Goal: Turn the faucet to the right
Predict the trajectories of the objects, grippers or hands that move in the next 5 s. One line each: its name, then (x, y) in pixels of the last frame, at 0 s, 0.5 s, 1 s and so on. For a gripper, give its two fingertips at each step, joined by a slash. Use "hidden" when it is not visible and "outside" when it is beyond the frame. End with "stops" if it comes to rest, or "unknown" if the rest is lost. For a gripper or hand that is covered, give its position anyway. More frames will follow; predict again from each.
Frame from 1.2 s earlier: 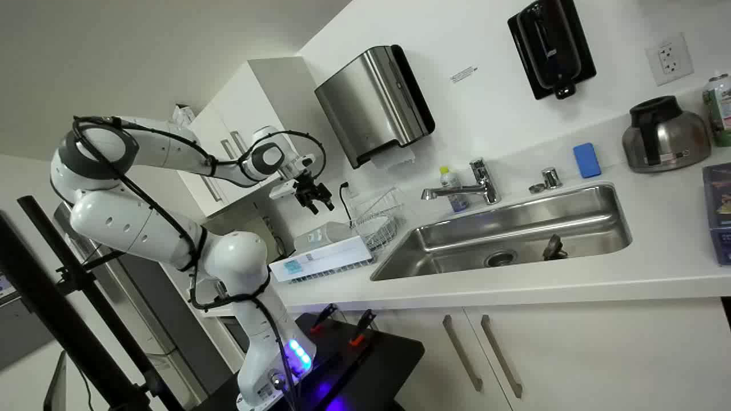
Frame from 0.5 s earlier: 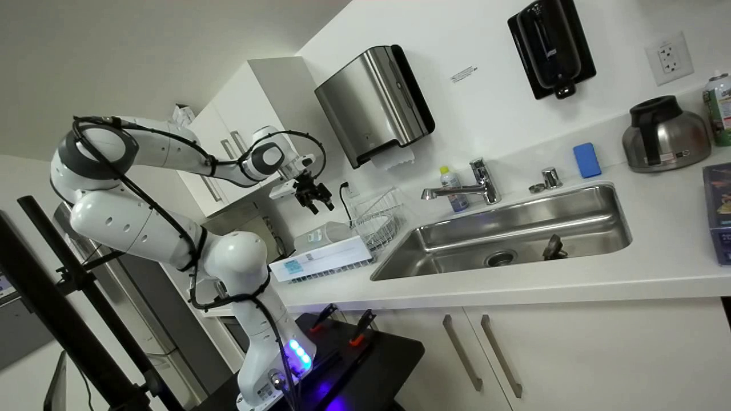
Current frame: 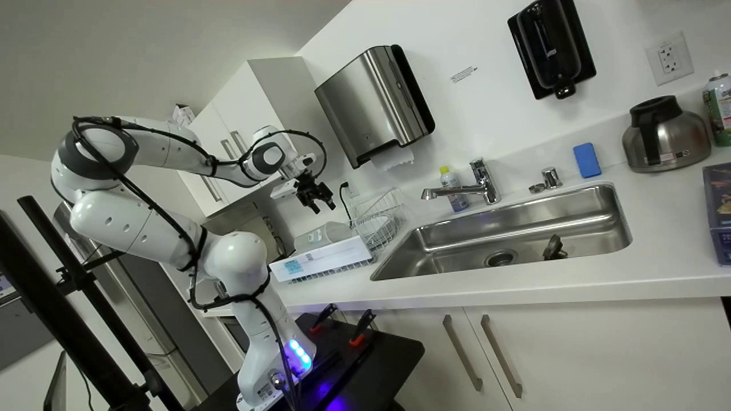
gripper: (334, 208)/(319, 212) (356, 199)/(342, 203) (379, 200)/(365, 203) (378, 199)/(364, 202) (388, 194)/(375, 197) (403, 193)/(397, 194) (411, 191)/(411, 191) (419, 195)/(419, 195) (425, 198)/(425, 198) (433, 199)/(432, 199) (448, 196)/(448, 196)

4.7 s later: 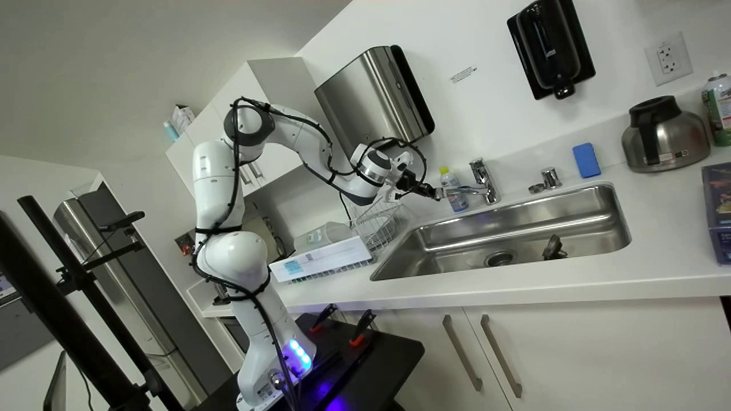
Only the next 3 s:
chrome faucet spout: (461, 192) (469, 190) (479, 186) (486, 183) (492, 180) stops
gripper: (439, 198)/(438, 198) (457, 195)/(457, 195) (474, 194)/(474, 194) (489, 191)/(489, 191) (496, 185)/(496, 185) (506, 182)/(506, 182) (489, 194)/(489, 194)

